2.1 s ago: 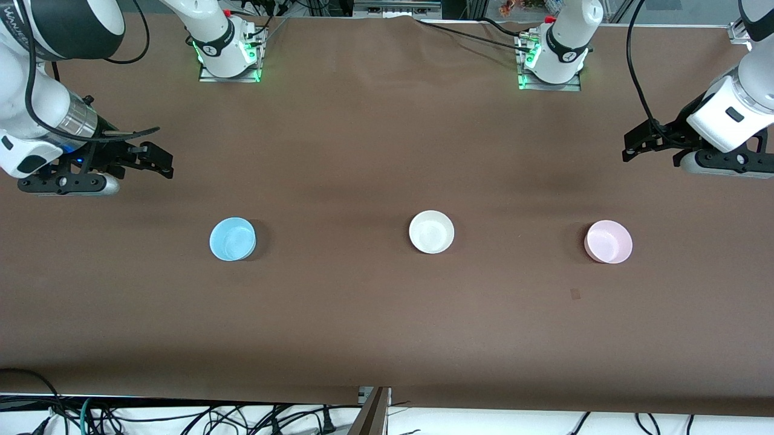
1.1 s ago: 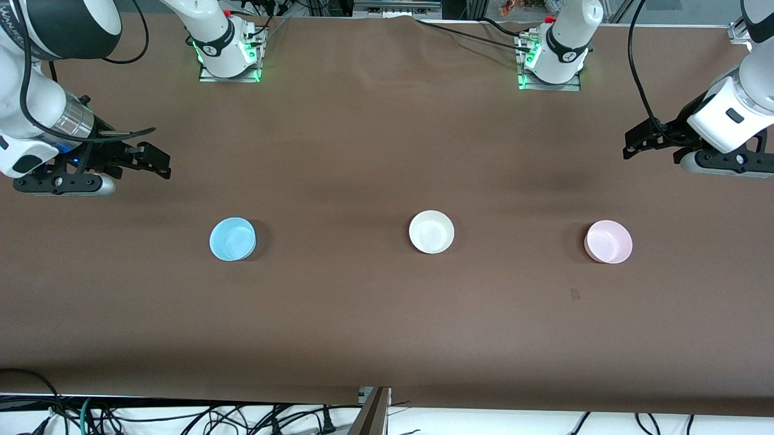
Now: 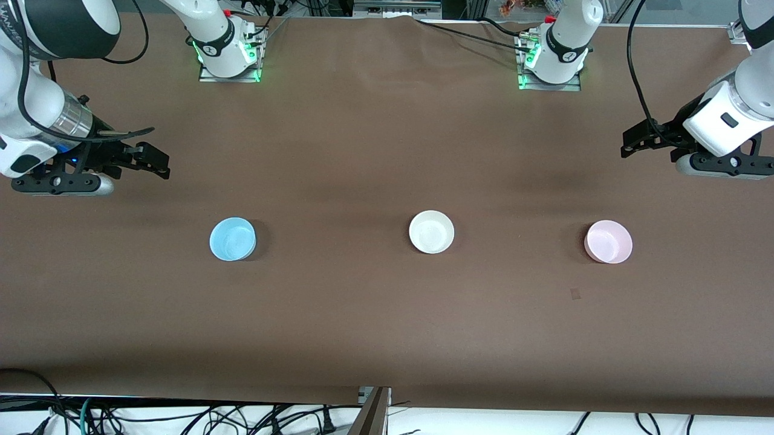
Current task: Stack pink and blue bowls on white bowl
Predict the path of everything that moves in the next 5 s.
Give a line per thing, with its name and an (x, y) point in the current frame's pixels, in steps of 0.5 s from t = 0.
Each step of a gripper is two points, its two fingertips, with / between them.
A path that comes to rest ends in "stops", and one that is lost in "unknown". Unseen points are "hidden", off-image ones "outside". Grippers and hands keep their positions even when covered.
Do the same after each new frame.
pink bowl: (608, 242) (608, 242) (608, 242) (608, 242) (608, 242) (608, 242) (608, 242) (605, 242) (576, 251) (509, 258) (444, 246)
robot's left gripper: (624, 153)/(670, 156) (624, 153)/(670, 156) (636, 163)/(680, 163) (663, 208)/(704, 202) (658, 246)/(693, 240) (624, 239)/(656, 234) (618, 237)/(638, 235) (622, 238)/(624, 238) (601, 250)/(602, 250) (520, 249)/(521, 248) (453, 237)/(455, 237)

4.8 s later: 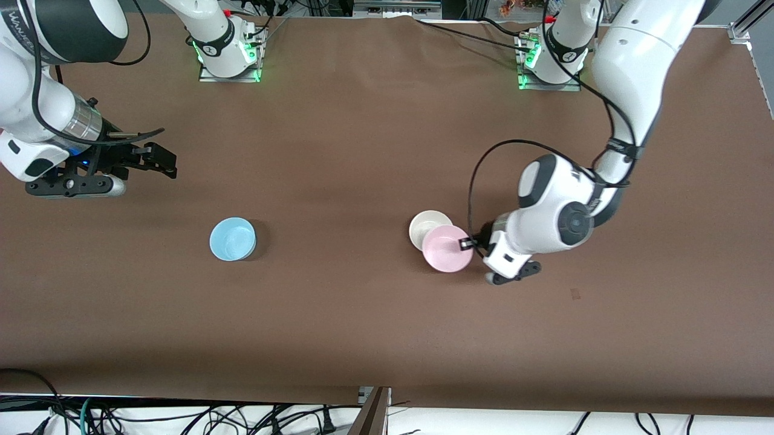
pink bowl: (447, 248) (437, 241) (434, 231) (433, 229) (431, 228) (431, 231) (431, 231) (431, 231) (431, 231) (431, 231) hidden
blue bowl: (232, 239) (232, 239) (232, 239) (232, 239) (232, 239) (231, 238) (229, 230) (244, 223) (335, 220) (411, 218) (418, 223)
robot's left gripper: (464, 242)/(465, 242) (453, 233)/(454, 233) (452, 226)/(453, 225) (451, 223)/(452, 223) (449, 222)/(450, 222) (445, 224)/(452, 222) (462, 227)/(490, 220) (562, 225)/(599, 226) (665, 215)/(710, 218) (724, 175)/outside (680, 161)/(730, 166)
robot's right gripper: (129, 176)/(173, 174) (157, 206)/(197, 202) (183, 229)/(218, 223) (182, 242)/(214, 236) (192, 240)/(222, 235) (208, 238)/(214, 237) (207, 231)/(208, 231) (217, 223)/(218, 223) (317, 212)/(318, 212) (397, 210)/(398, 210) (414, 208)/(415, 209)

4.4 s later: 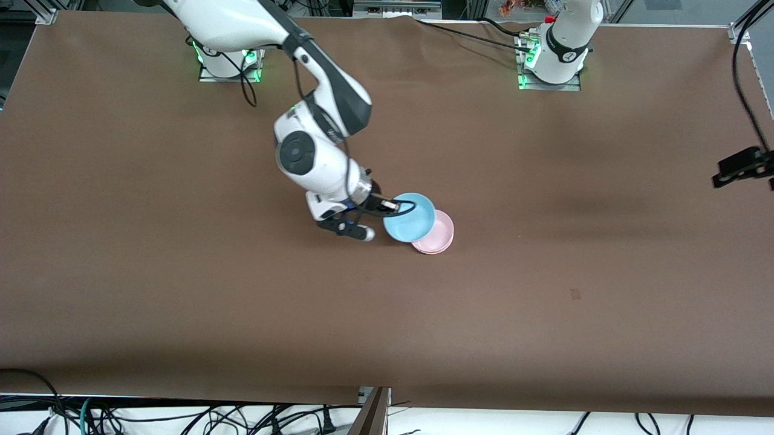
blue bowl: (410, 217) (417, 222) (424, 226) (431, 231) (432, 228) (432, 227) (428, 229) stops
robot's left gripper: (716, 182)/(769, 183) (686, 164)/(737, 168) (675, 159)/(725, 164) (675, 161)/(725, 164) (669, 164)/(717, 166) (669, 164)/(717, 166) (669, 164)/(717, 166) (671, 163)/(720, 164) (675, 156)/(724, 157) (672, 157)/(721, 159) (669, 159)/(718, 161)
robot's right gripper: (390, 212)/(391, 212) (412, 207)/(413, 207) (416, 219)/(417, 219) (412, 226)/(413, 226) (414, 221)/(415, 222) (414, 221)/(415, 221) (409, 223)/(410, 223) (411, 227)/(415, 229) (405, 225)/(430, 234) (371, 222)/(402, 235) (234, 170)/(275, 180)

